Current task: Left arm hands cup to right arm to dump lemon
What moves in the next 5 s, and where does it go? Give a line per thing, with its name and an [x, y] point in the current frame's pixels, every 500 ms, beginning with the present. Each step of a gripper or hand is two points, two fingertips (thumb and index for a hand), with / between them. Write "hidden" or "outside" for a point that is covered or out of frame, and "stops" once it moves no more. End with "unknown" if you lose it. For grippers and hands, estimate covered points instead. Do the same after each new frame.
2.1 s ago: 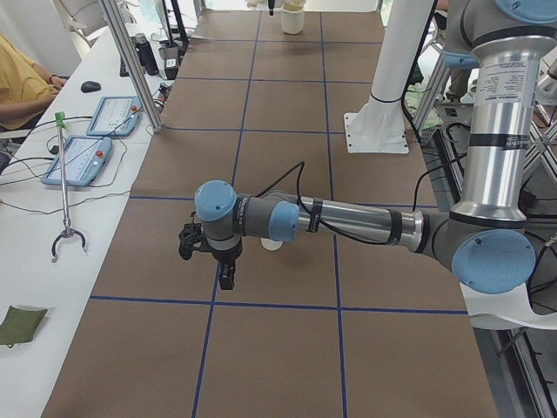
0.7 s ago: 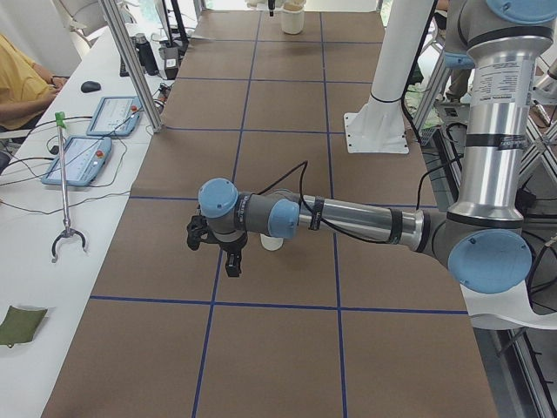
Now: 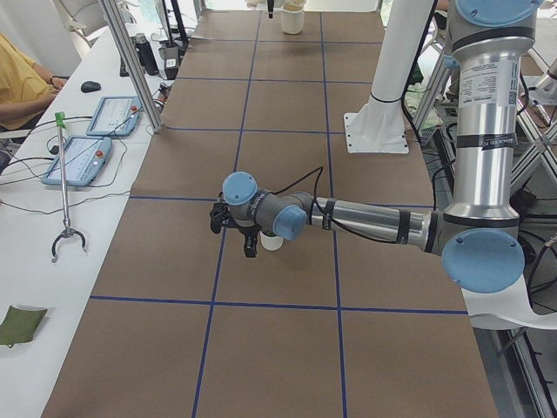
white mug: [272, 236] [272, 236] [272, 236] [272, 236] [265, 218] [255, 189] [244, 159] [238, 136] [238, 120] [237, 106] [237, 103]
person's right hand: [57, 89]/[62, 90] [57, 89]/[61, 90] [57, 88]/[60, 89] [18, 51]/[19, 47] [8, 39]/[9, 35] [16, 44]/[20, 43] [25, 48]/[30, 50] [35, 59]/[41, 61] [48, 75]/[52, 77] [57, 89]/[61, 90] [57, 89]/[60, 90]
robot's left gripper: [255, 253]/[258, 228] [262, 252]/[266, 228] [263, 251]/[268, 229] [265, 250]/[269, 232] [267, 243]/[268, 238] [263, 218]/[263, 217] [244, 170]/[244, 169] [241, 139]/[241, 138] [242, 117]/[241, 117] [242, 104]/[241, 104] [241, 100]/[241, 99]
robot's right gripper: [272, 19]/[273, 13] [271, 20]/[272, 14] [272, 22]/[272, 16] [272, 23]/[272, 17] [272, 24]/[272, 18] [271, 24]/[270, 18] [269, 28]/[266, 23] [261, 35]/[255, 30] [251, 51]/[245, 44] [255, 68]/[249, 60] [265, 82]/[259, 73]

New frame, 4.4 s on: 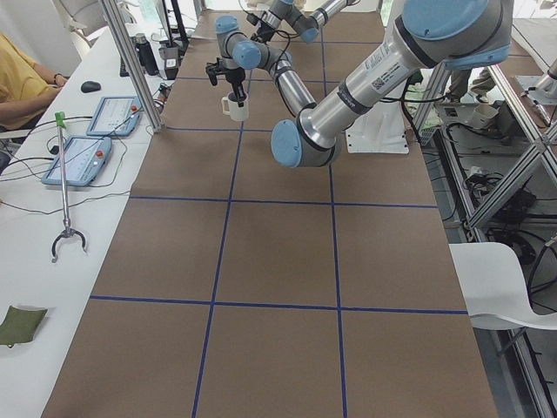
white mug: [238, 107] [237, 104] [236, 100] [239, 96] [243, 94] [247, 93] [251, 92] [253, 91] [255, 91] stops
robot's left gripper: [241, 106]/[241, 105] [241, 100]/[241, 100] [241, 100]/[241, 99] [244, 96]/[244, 95] [248, 93]/[247, 93] [252, 92]/[252, 91] [257, 91]/[257, 91] [259, 91]/[259, 90] stops
robot's right gripper: [253, 64]/[247, 57] [263, 79]/[257, 71] [269, 90]/[262, 81] [265, 96]/[259, 85] [262, 97]/[258, 86] stops

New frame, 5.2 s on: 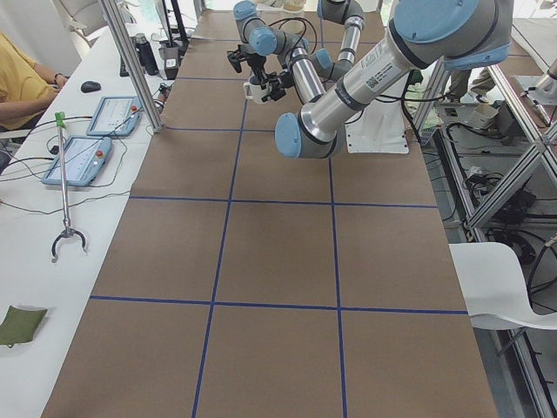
white mug: [259, 90] [259, 90] [259, 90] [259, 90] [258, 84] [254, 66] [258, 45] [265, 22] [270, 9] [274, 2] hidden
robot's left gripper: [264, 90]/[264, 89] [264, 89]/[264, 89] [265, 90]/[264, 89] [266, 89]/[264, 87] [265, 79]/[257, 66] [257, 80]/[248, 65] [254, 88]/[245, 74] stops
robot's right gripper: [260, 98]/[256, 87] [260, 98]/[256, 87] [260, 98]/[256, 86] [259, 98]/[255, 88] [258, 97]/[255, 86] [254, 79]/[251, 70] [258, 52]/[257, 45] [266, 26]/[265, 21] [272, 17]/[273, 14] [283, 7]/[284, 6] [285, 0]/[286, 6]

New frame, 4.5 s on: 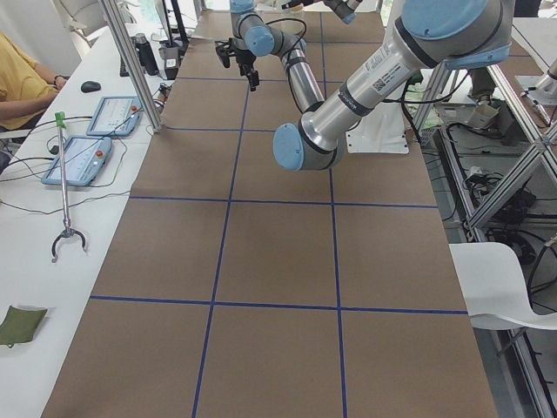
robot's left gripper: [253, 92]/[244, 77] [253, 91]/[244, 76] [253, 90]/[244, 75] [250, 89]/[242, 74] [249, 85]/[241, 69] [246, 82]/[238, 66] [245, 77]/[237, 62] stops
robot's right gripper: [284, 6]/[284, 6] outside/[286, 6] outside/[287, 6] outside/[288, 6] outside/[288, 5] outside/[287, 2] outside outside outside outside/[282, 2] outside/[261, 9]

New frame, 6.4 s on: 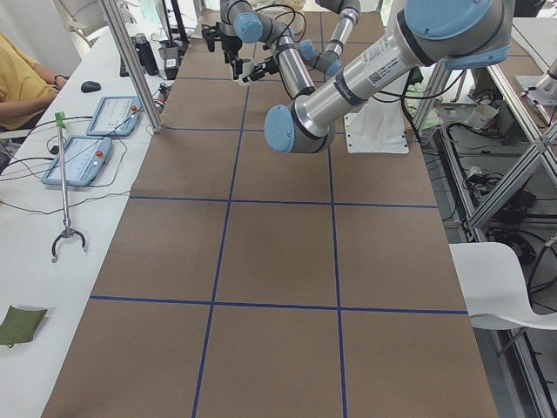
white mug: [245, 71] [247, 80] [249, 85] [248, 85] [248, 85] [249, 85] [250, 85] [250, 85] [250, 85] [249, 84] [246, 78]
robot's left gripper: [235, 80]/[228, 65] [234, 78]/[228, 64] [243, 80]/[237, 67] [252, 81]/[248, 69] [257, 85]/[253, 74] [256, 87]/[253, 79] [255, 87]/[252, 81] [255, 87]/[253, 82] [255, 86]/[254, 83] stops
robot's right gripper: [242, 79]/[243, 73] [246, 89]/[247, 80] [246, 93]/[247, 83] stops

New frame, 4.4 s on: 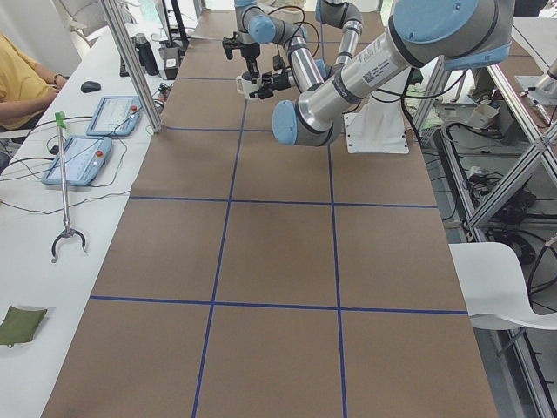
white mug: [250, 85] [246, 80] [243, 74] [240, 80] [239, 102] [241, 135] [244, 173] [248, 211] [255, 225] [261, 231] [264, 231]
robot's left gripper: [254, 84]/[254, 84] [254, 83]/[254, 82] [251, 75]/[251, 75] [243, 69]/[243, 69] [241, 94]/[241, 93] [235, 129]/[235, 129] [233, 172]/[233, 172] [241, 210]/[241, 210] [254, 234]/[255, 234] [258, 234]/[258, 233] [261, 235]/[261, 234]
robot's right gripper: [248, 93]/[249, 83] [249, 94]/[250, 82] [250, 97]/[251, 85] [249, 99]/[250, 87] [241, 93]/[241, 81] [233, 74]/[233, 64] [238, 49]/[238, 42] [249, 33]/[248, 26] [252, 28]/[251, 21] stops

